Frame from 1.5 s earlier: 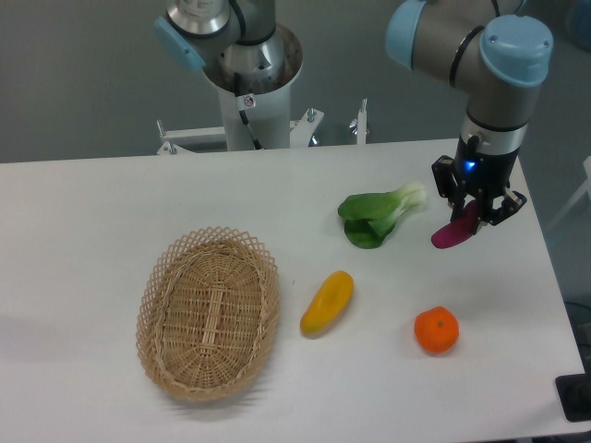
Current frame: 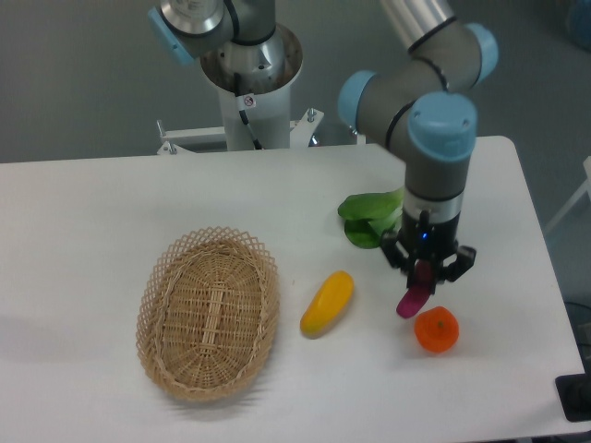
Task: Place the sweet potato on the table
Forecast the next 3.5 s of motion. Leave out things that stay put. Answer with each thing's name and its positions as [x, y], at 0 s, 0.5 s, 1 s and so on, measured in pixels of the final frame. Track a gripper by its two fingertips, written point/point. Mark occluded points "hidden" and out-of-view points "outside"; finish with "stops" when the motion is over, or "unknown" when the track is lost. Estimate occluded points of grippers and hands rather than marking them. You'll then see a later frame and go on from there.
purple sweet potato: [416, 291] [392, 325] [373, 344] [352, 356] [329, 349] stops
gripper: [425, 285]/[420, 283] [393, 335]/[387, 334] [376, 355]/[368, 352] [370, 355]/[358, 351] [406, 360]/[353, 344] [441, 311]/[385, 288] [475, 235]/[424, 203] [489, 208]/[437, 176]

